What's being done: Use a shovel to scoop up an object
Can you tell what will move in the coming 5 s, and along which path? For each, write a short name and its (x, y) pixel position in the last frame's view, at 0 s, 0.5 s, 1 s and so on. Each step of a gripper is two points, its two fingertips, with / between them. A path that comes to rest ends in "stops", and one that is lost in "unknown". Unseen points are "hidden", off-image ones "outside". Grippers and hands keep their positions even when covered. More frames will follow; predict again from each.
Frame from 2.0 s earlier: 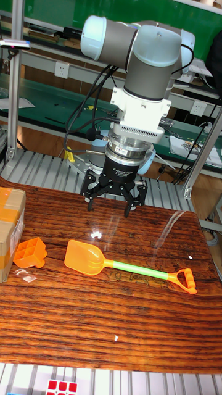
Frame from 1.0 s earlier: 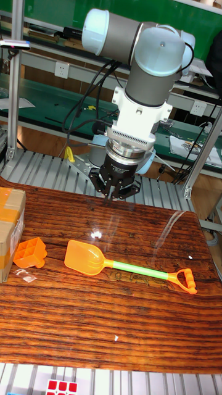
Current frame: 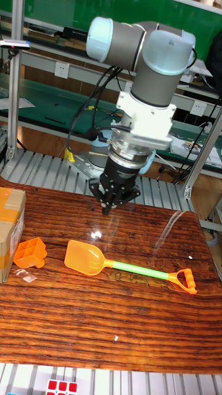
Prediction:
black two-finger gripper: (104, 214)/(107, 214) (109, 221)/(111, 221) (114, 228)/(115, 227) (114, 232)/(116, 230) (114, 234)/(115, 233) (113, 236)/(114, 234) (113, 237)/(113, 236) (115, 240)/(116, 238) (120, 243)/(121, 241) (125, 247)/(125, 243) (128, 252)/(128, 247)

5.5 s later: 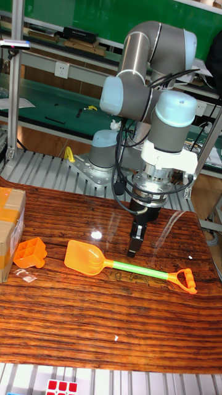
black two-finger gripper: (130, 257)/(131, 250) (129, 259)/(130, 251) (126, 258)/(127, 249) (122, 256)/(123, 248) (119, 255)/(121, 246) (124, 256)/(125, 247) (127, 258)/(128, 249) (129, 264)/(130, 254) (131, 268)/(132, 259) (131, 269)/(131, 259) (130, 270)/(131, 260)

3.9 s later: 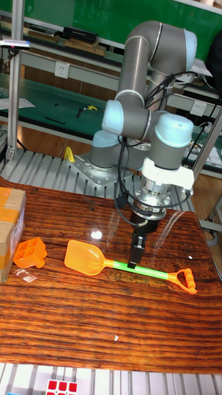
black two-finger gripper: (131, 268)/(132, 259) (131, 269)/(131, 259) (130, 270)/(131, 260) (130, 270)/(131, 261) (129, 272)/(130, 262) (127, 274)/(128, 264) (127, 274)/(128, 265) (127, 274)/(129, 266) (128, 273)/(129, 267) (128, 273)/(129, 268) (129, 273)/(131, 268)

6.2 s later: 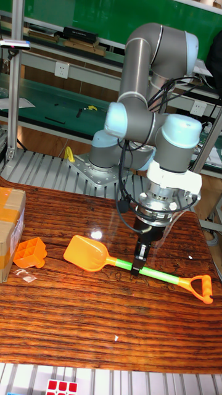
orange toy shovel with green shaft: (134, 268) (134, 266) (134, 263) (132, 258) (130, 254) (127, 251) (125, 248) (123, 246) (123, 245) (122, 247) (119, 248)
black two-finger gripper: (134, 275)/(135, 270) (135, 273)/(135, 268) (135, 270)/(135, 265) (132, 265)/(132, 260) (129, 260)/(130, 255) (126, 258)/(127, 253) (124, 255)/(124, 251) (123, 253)/(123, 248) (122, 252)/(122, 247) (121, 253)/(121, 249) (117, 254)/(118, 250)

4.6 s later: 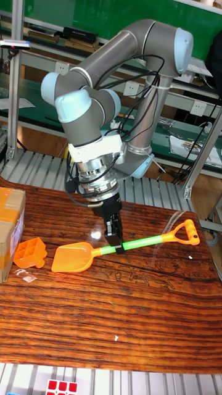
orange toy shovel with green shaft: (122, 247) (118, 248) (114, 249) (110, 251) (111, 251) (112, 252) (108, 254) (102, 255) (96, 256) (92, 257) (86, 257)
black two-finger gripper: (120, 253)/(121, 249) (117, 255)/(117, 250) (113, 256)/(114, 251) (109, 257)/(110, 253) (110, 258)/(111, 254) (111, 259)/(112, 254) (108, 260)/(109, 256) (102, 261)/(103, 257) (96, 263)/(97, 258) (91, 263)/(93, 259) (86, 263)/(88, 259)

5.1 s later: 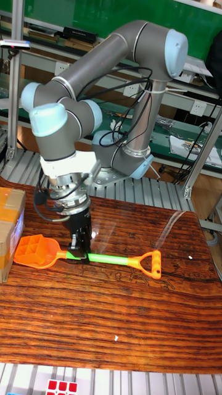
orange toy shovel with green shaft: (85, 257) (86, 262) (86, 263) (86, 262) (81, 262) (71, 265) (61, 268) (53, 269) (47, 270) (46, 269) (47, 268)
orange toy building block: (31, 250) (36, 250) (42, 244) (47, 237) (50, 232) hidden hidden hidden hidden hidden hidden
black two-finger gripper: (85, 263)/(87, 259) (85, 268)/(88, 264) (83, 268)/(87, 265) (81, 266)/(85, 262) (76, 264)/(81, 261) (66, 265)/(73, 264) (56, 265)/(65, 266) (50, 266)/(59, 267) (44, 267)/(53, 268) (41, 264)/(56, 265) (39, 259)/(61, 261)

